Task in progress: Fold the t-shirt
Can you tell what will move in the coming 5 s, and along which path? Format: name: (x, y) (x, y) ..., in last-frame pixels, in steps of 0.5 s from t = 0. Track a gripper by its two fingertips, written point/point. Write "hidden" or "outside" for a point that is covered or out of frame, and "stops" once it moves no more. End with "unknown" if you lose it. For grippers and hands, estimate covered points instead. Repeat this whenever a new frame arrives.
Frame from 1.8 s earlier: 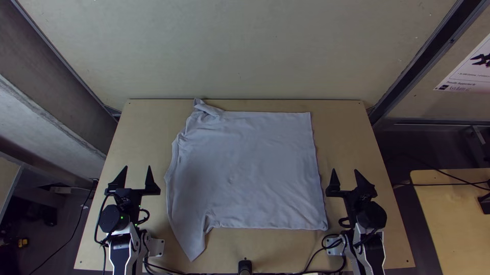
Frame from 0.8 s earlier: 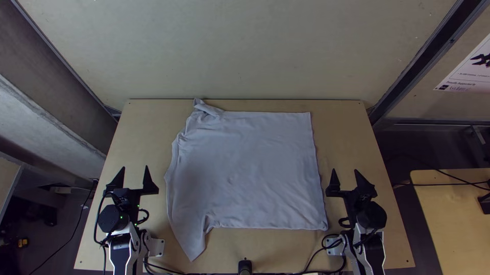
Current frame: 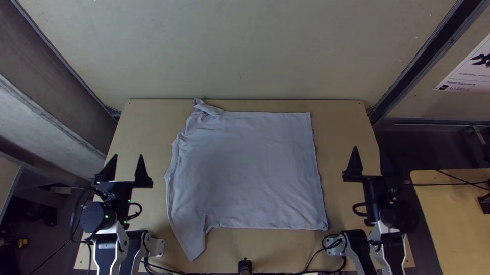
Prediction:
robot's left gripper: (119, 153)/(146, 154) (110, 113)/(140, 114) (134, 93)/(158, 92) (159, 95)/(179, 94) (169, 105)/(186, 103) (177, 106)/(193, 105) (181, 110)/(197, 109) (185, 110)/(201, 112) (189, 113)/(206, 116) (189, 108)/(205, 112) (189, 103)/(205, 108)
robot's right gripper: (353, 145)/(380, 146) (356, 101)/(385, 103) (340, 79)/(367, 82) (323, 85)/(344, 91) (315, 91)/(335, 97) (316, 97)/(334, 104) (319, 98)/(338, 105) (323, 99)/(341, 107) (322, 101)/(339, 108) (312, 106)/(329, 113) (301, 111)/(318, 117)

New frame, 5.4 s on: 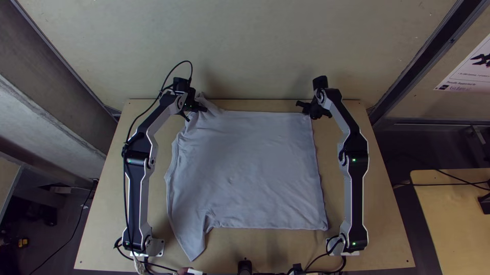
robot's left gripper: (186, 103)/(203, 108) (192, 94)/(195, 95) (190, 101)/(190, 101) (183, 107)/(183, 107) (178, 118)/(178, 118) (176, 136)/(176, 136) (163, 149)/(181, 155) (151, 149)/(172, 153) (156, 171)/(177, 179) (157, 206)/(178, 214) (154, 222)/(176, 229)
robot's right gripper: (300, 111)/(316, 117) (300, 108)/(316, 114) (303, 102)/(320, 107) (306, 113)/(324, 117) (308, 122)/(328, 126) (309, 139)/(329, 142) (309, 155)/(329, 158) (317, 152)/(339, 156) (322, 165)/(346, 169) (323, 170)/(347, 176) (322, 171)/(346, 177)

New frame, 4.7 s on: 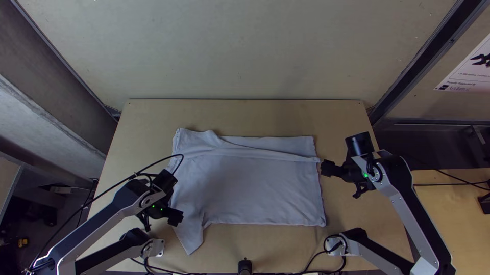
light grey t-shirt: (241, 183) (241, 183) (241, 183) (241, 183) (241, 182) (241, 182) (241, 176) (240, 169) (240, 162) (241, 158) (242, 156)
robot's left gripper: (154, 213)/(176, 221) (155, 223)/(176, 230) (163, 225)/(184, 234) (167, 220)/(187, 227) (168, 215)/(188, 222) (167, 214)/(188, 219) (163, 204)/(184, 208) (162, 188)/(162, 188) (166, 167)/(166, 167) (172, 146)/(172, 146) (173, 138)/(190, 142)
robot's right gripper: (322, 170)/(346, 177) (320, 174)/(343, 180) (318, 182)/(341, 188) (314, 210)/(336, 214) (312, 223)/(335, 225) (309, 223)/(330, 222) (307, 214)/(328, 213) (312, 195)/(333, 196) (309, 174)/(330, 176) (307, 155)/(327, 157) (306, 150)/(326, 152)

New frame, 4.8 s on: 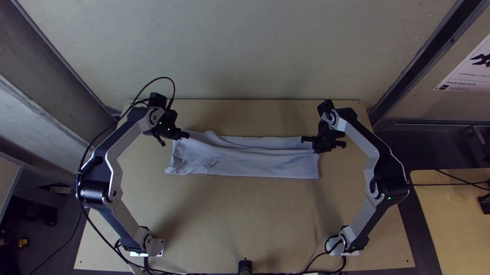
light grey t-shirt: (241, 156) (242, 155) (243, 155) (243, 155) (243, 155) (243, 155) (243, 154) (225, 154) (180, 153) (181, 150) (195, 152)
robot's left gripper: (177, 137)/(177, 137) (171, 138)/(188, 142) (163, 137)/(180, 135) (161, 149)/(173, 143) (167, 155)/(177, 148) (187, 153)/(196, 147) (195, 154)/(209, 149) (172, 151)/(188, 148) (121, 148)/(141, 149) (122, 126)/(145, 137) (156, 128)/(176, 142)
robot's right gripper: (306, 151)/(326, 153) (312, 149)/(332, 148) (325, 132)/(347, 134) (335, 123)/(359, 127) (343, 115)/(366, 122) (343, 115)/(367, 122) (340, 116)/(363, 123) (334, 121)/(355, 129) (331, 126)/(352, 134) (330, 126)/(351, 134) (336, 130)/(357, 138)

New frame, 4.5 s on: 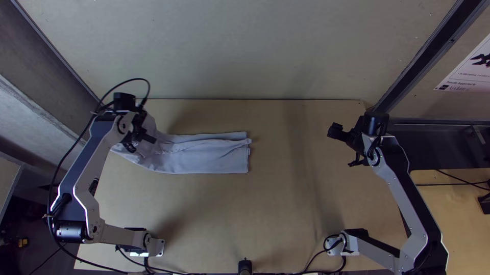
light grey t-shirt: (181, 150) (195, 152) (208, 153) stops
robot's left gripper: (122, 126)/(145, 137) (156, 128)/(176, 142) (189, 132)/(206, 145) (238, 147)/(255, 155) (247, 143)/(265, 147) (208, 111)/(229, 116) (121, 83)/(149, 84) (86, 114)/(119, 114) (107, 149)/(137, 149) (129, 168)/(153, 167) (127, 169)/(152, 167)
robot's right gripper: (330, 126)/(351, 134) (336, 130)/(357, 138) (340, 133)/(361, 142) (337, 139)/(357, 148) (337, 140)/(358, 148) (357, 103)/(384, 108) (390, 69)/(423, 75) (396, 109)/(432, 114) (370, 154)/(402, 157) (340, 164)/(363, 167) (340, 164)/(363, 167)

